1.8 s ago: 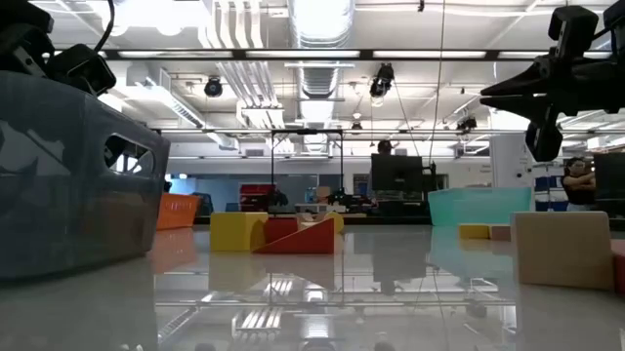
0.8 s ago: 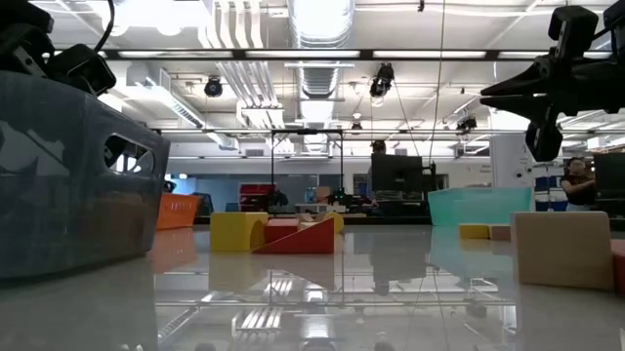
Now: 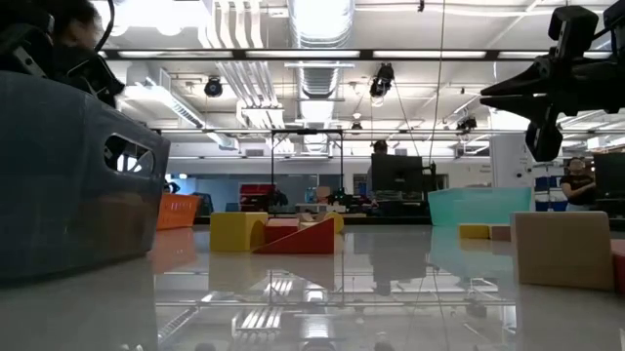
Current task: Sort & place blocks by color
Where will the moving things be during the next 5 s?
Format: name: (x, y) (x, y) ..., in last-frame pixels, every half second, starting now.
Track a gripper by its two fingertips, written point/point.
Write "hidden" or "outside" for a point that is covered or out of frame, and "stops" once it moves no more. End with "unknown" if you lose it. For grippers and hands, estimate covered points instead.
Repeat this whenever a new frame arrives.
robot's left gripper: (136, 148)/(136, 147) (151, 110)/(150, 108) outside outside outside (279, 3)/(279, 2) (316, 52)/(316, 52) (319, 116)/(319, 116) (319, 171)/(319, 171) (306, 195)/(325, 190) (298, 217)/(328, 209)
robot's right gripper: (480, 118)/(480, 123) (476, 61)/(475, 67) (479, 11)/(478, 16) outside outside outside outside outside outside outside outside

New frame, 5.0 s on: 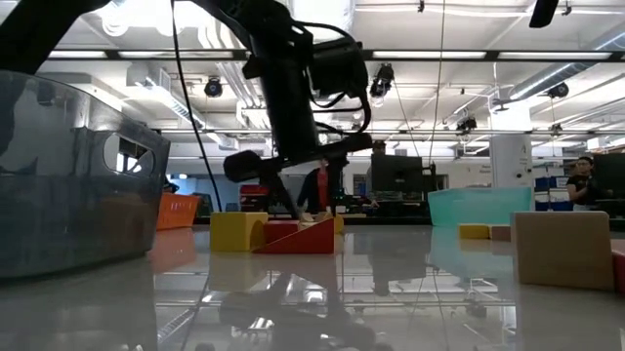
flat yellow rectangular block: hidden hidden hidden hidden hidden hidden hidden (287, 163) (239, 96) (156, 14) (56, 46)
robot's left gripper: (298, 217)/(328, 209) (282, 229)/(312, 223) (276, 217)/(306, 211) (281, 212)/(309, 207) (279, 214)/(307, 210) (273, 229)/(301, 225) (276, 230)/(291, 228) (280, 195)/(295, 192) (262, 90)/(272, 79) (144, 13)/outside (58, 57)/(31, 35)

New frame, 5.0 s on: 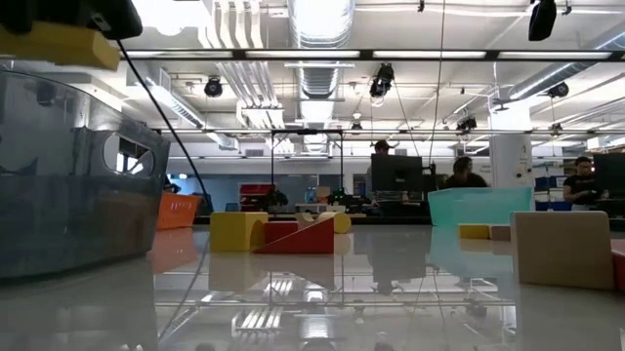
flat yellow rectangular block: (56, 46) (57, 113) (60, 146) (62, 166) (62, 188) (61, 199) (51, 239) stops
robot's left gripper: (58, 57)/(31, 35) (46, 118)/(19, 110) (53, 144)/(28, 140) (50, 174)/(23, 171) (47, 188)/(16, 187) (48, 196)/(16, 196) (54, 196)/outside (58, 97)/(2, 52) (175, 19)/outside (201, 8)/outside (202, 15)/outside
robot's right gripper: outside outside/(459, 0) (445, 10)/(445, 15) (442, 13)/(442, 18) (442, 13)/(442, 19) (442, 13)/(442, 19) (442, 13)/(442, 19) (431, 15)/(432, 21) (484, 40)/(489, 47) (552, 112)/(560, 116) (506, 149)/(513, 153)

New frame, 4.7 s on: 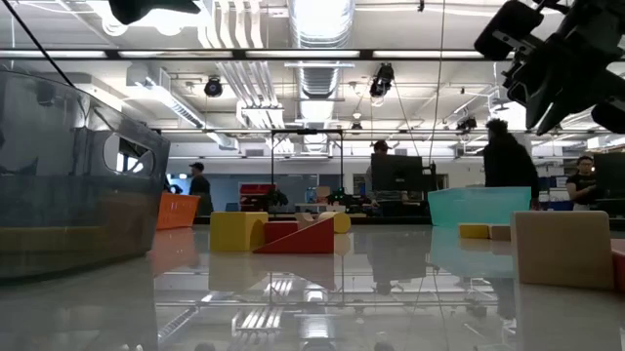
robot's right gripper: (532, 126)/(539, 130) (498, 150)/(504, 153) (532, 160)/(540, 161) (524, 193)/(563, 196) (527, 226)/(572, 226) (540, 238)/(577, 234) (558, 238)/(590, 233) (569, 230)/(587, 228) (516, 153)/(536, 156) (448, 140)/(463, 144) (452, 169)/(464, 170)

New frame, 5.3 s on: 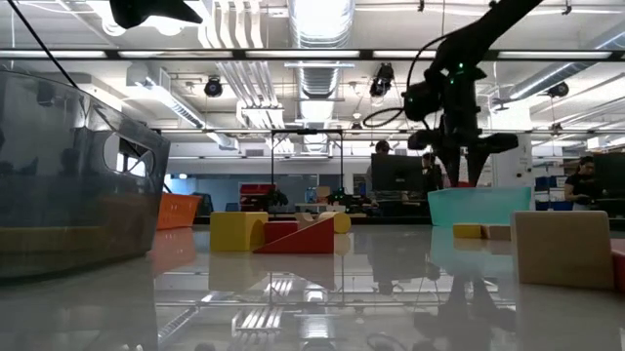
robot's left gripper: (202, 20)/outside (202, 20)/outside (202, 20)/outside (216, 7)/outside outside (298, 16)/outside (320, 53)/(332, 30) (305, 111)/(301, 105) (311, 162)/(302, 160) (314, 183)/(305, 184) (320, 187)/(312, 188)
robot's right gripper: (458, 189)/(470, 189) (464, 205)/(478, 204) (459, 185)/(480, 185) (450, 118)/(468, 125) (431, 50)/(441, 63) (431, 45)/(440, 58) (430, 43)/(438, 56) (429, 33)/(439, 50) stops

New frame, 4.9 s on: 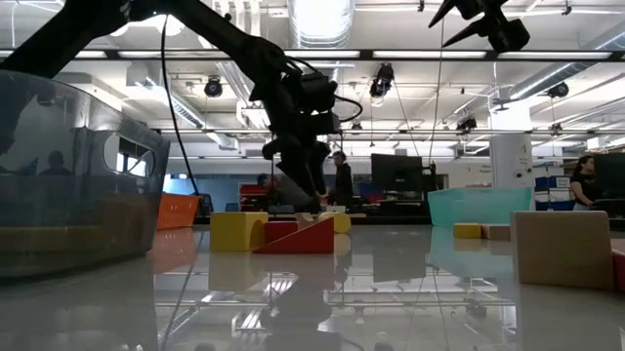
natural wood arch block: (312, 221) (312, 221) (312, 221) (312, 221) (311, 221) (311, 220) (311, 221) (311, 221) (311, 221) (296, 185) (280, 149)
robot's left gripper: (317, 188)/(309, 190) (311, 201)/(303, 202) (314, 207)/(306, 210) (312, 214)/(304, 218) (310, 215)/(308, 215) (308, 206)/(308, 206) (307, 198)/(306, 199) (315, 203)/(310, 206) (314, 215)/(310, 219) (308, 218)/(306, 221) (298, 163)/(302, 163)

